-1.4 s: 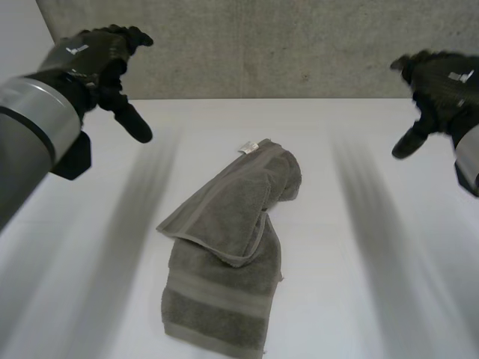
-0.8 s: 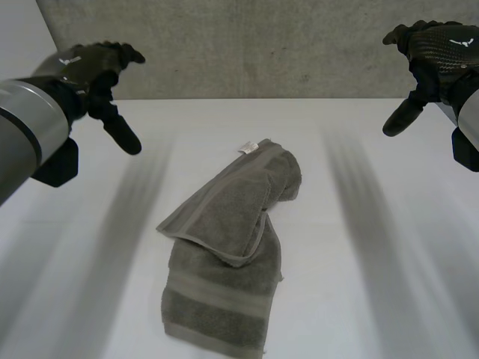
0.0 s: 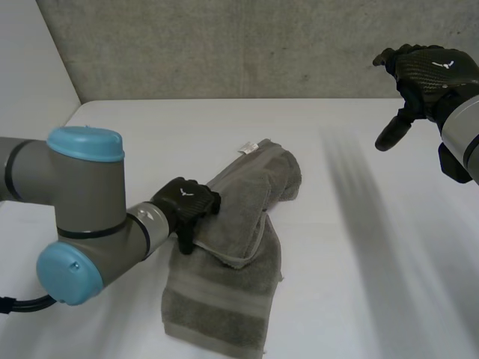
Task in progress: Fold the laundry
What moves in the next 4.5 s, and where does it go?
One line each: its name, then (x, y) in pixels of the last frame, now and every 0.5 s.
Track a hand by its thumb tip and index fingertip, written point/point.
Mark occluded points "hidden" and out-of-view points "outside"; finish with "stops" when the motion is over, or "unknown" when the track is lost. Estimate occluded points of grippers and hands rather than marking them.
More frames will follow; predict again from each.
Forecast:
gray towel: (230, 249) (232, 250) (210, 218) (226, 212) (242, 205) (258, 198) (280, 216) (274, 147) (255, 133) (241, 178)
left robot hand: (186, 251)/(216, 211) (203, 226)/(211, 208) (137, 78)/(144, 69) (138, 114)/(146, 104) (139, 150)/(147, 140) (141, 186)/(148, 176) (141, 183)/(149, 176) (137, 95)/(146, 87) (118, 134)/(124, 125) (121, 187)/(127, 180)
right robot hand: (379, 147)/(374, 64) (367, 159)/(357, 79) (303, 207)/(286, 138) (317, 207)/(302, 156) (332, 207)/(318, 173) (346, 207)/(334, 191) (353, 175)/(339, 163) (354, 82)/(343, 65) (326, 149)/(314, 134) (337, 195)/(326, 181)

